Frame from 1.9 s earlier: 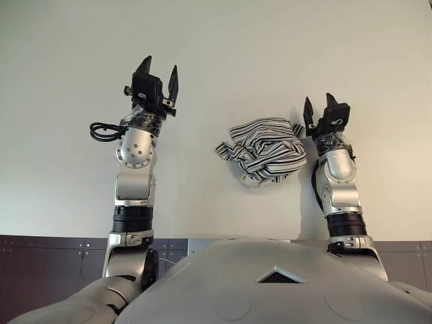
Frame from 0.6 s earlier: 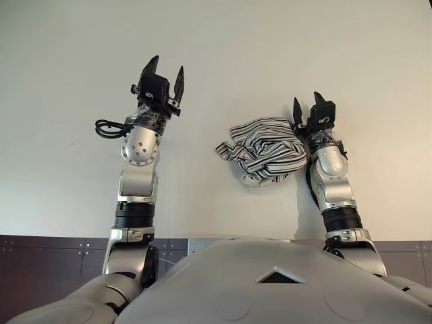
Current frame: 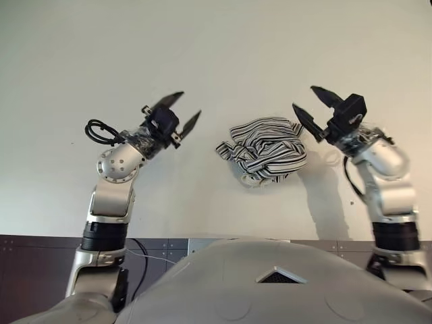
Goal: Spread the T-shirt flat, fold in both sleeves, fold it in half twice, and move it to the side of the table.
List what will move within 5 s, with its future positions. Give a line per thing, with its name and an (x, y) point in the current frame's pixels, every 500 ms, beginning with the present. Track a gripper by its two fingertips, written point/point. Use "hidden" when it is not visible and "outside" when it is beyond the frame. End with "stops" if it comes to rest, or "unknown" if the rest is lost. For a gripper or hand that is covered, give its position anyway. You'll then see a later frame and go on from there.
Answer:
striped T-shirt: (265, 150) (265, 150) (257, 128) (251, 124) (247, 129) (241, 136) (237, 140) (237, 140) (237, 140) (237, 140) (240, 144)
left gripper: (184, 92)/(201, 110) (233, 138)/(235, 160) (235, 131)/(239, 152) (215, 125)/(220, 144) (194, 129)/(197, 149) (175, 145)/(177, 166) (173, 161)/(174, 183) (190, 154)/(191, 178) (209, 167)/(208, 189) (208, 139)/(213, 159) (202, 111)/(210, 132)
right gripper: (311, 86)/(292, 103) (296, 159)/(293, 180) (277, 106)/(270, 130) (285, 114)/(276, 135) (297, 124)/(291, 143) (309, 132)/(306, 153) (312, 143)/(311, 163) (300, 149)/(301, 158) (294, 152)/(296, 157) (294, 158)/(296, 162) (302, 177)/(305, 180)

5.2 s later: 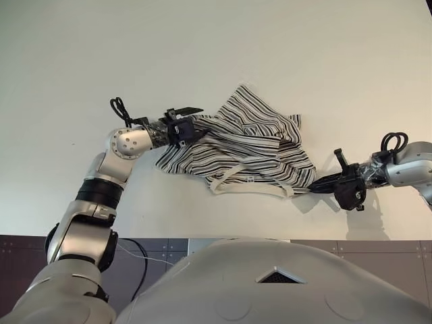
striped T-shirt: (242, 147) (238, 131) (235, 134) (233, 142) (232, 143) (230, 142) stops
left gripper: (203, 110)/(208, 131) (192, 93)/(198, 114) (195, 127)/(198, 149) (201, 174)/(201, 196) (195, 164)/(197, 187) (186, 141)/(191, 163) (191, 178)/(195, 200) (182, 190)/(182, 212) (181, 171)/(184, 190) (184, 167)/(186, 186) (184, 171)/(184, 178)
right gripper: (307, 187)/(310, 190) (303, 179)/(304, 182) (299, 179)/(300, 183) (295, 182)/(297, 186) (295, 181)/(297, 185) (295, 178)/(297, 182) (294, 178)/(296, 182) (291, 178)/(294, 182) (290, 177)/(292, 181) (290, 174)/(292, 179) (289, 171)/(291, 176)

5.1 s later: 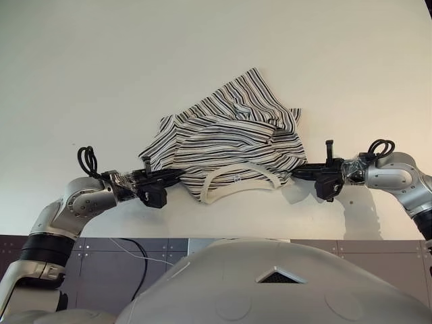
striped T-shirt: (229, 140) (236, 118) (247, 36) (244, 5) (242, 33) (240, 130) (242, 146) (242, 146) (262, 132) (248, 123) (228, 129)
left gripper: (184, 171)/(184, 176) (182, 107)/(182, 112) outside outside outside (190, 165)/(185, 172) (192, 190)/(192, 202) (196, 140)/(196, 153) (204, 119)/(204, 128) (191, 106)/(193, 117) (173, 121)/(177, 130)
right gripper: (289, 171)/(291, 175) (301, 111)/(303, 117) outside outside outside (321, 161)/(323, 166) (320, 187)/(323, 200) (286, 73)/(284, 86) (313, 80)/(310, 91) (311, 74)/(308, 87) (305, 128)/(303, 141)

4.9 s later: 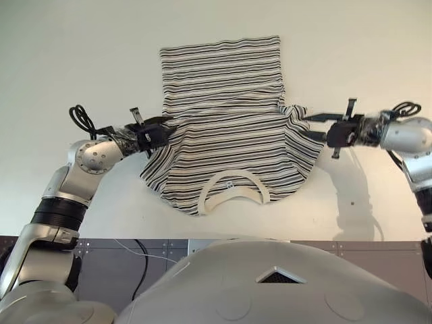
striped T-shirt: (227, 128) (231, 134) stops
left gripper: (174, 117)/(178, 127) (170, 133)/(175, 144) (132, 169)/(140, 174) (136, 176)/(148, 176) (142, 169)/(145, 171) (162, 161)/(165, 163) (181, 153)/(184, 155) (183, 162)/(185, 167) (186, 171)/(186, 179) (191, 165)/(192, 175) (188, 142)/(192, 151)
right gripper: (302, 119)/(299, 132) (320, 165)/(319, 176) (372, 118)/(363, 130) (375, 109)/(365, 120) (367, 111)/(356, 122) (363, 112)/(353, 124) (360, 114)/(350, 125) (356, 114)/(347, 125) (353, 115)/(344, 125) (350, 114)/(342, 125) (346, 129)/(337, 137)

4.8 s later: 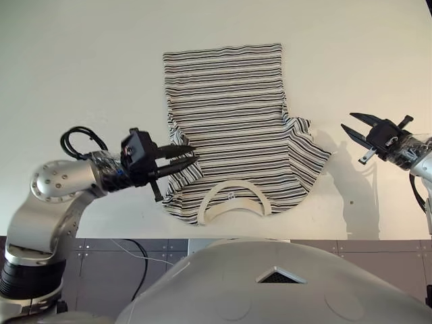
left gripper: (196, 148)/(199, 157) (175, 134)/(182, 140) (179, 125)/(185, 132) (183, 116)/(189, 123) (188, 111)/(194, 119) (185, 129)/(189, 138) (154, 196)/(155, 209) (176, 192)/(174, 206) (178, 196)/(175, 204) (179, 199)/(177, 203) (180, 197)/(178, 201)
right gripper: (350, 113)/(341, 124) (340, 152)/(332, 157) (326, 149)/(320, 153) (311, 145)/(307, 149) (295, 144)/(291, 148) (288, 146)/(283, 152) (324, 149)/(318, 154) (314, 153)/(309, 158) (309, 173)/(306, 184) (302, 180)/(302, 196) (299, 181)/(301, 192)

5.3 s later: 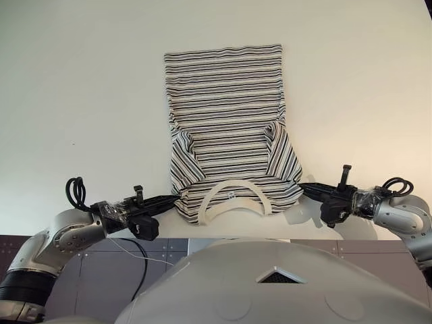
striped T-shirt: (229, 134) (245, 155) (248, 122) (234, 104) (238, 110) (247, 122) (256, 133) (258, 136) (250, 138) (236, 137) (223, 134)
left gripper: (180, 196)/(178, 200) (175, 208)/(173, 214) (173, 107)/(175, 113) (166, 81)/(170, 84) (177, 75)/(181, 82) (191, 68)/(197, 80) (206, 61)/(213, 78) (234, 130)/(238, 146) (226, 164)/(227, 177) (196, 167)/(195, 181) (169, 173)/(167, 189)
right gripper: (298, 184)/(301, 190) (330, 205)/(332, 212) (334, 103)/(333, 111) (330, 66)/(323, 75) (313, 88)/(309, 101) (293, 119)/(294, 136) (272, 150)/(278, 171) (295, 108)/(295, 131) (307, 114)/(305, 137) (298, 148)/(297, 171) (285, 173)/(286, 196)

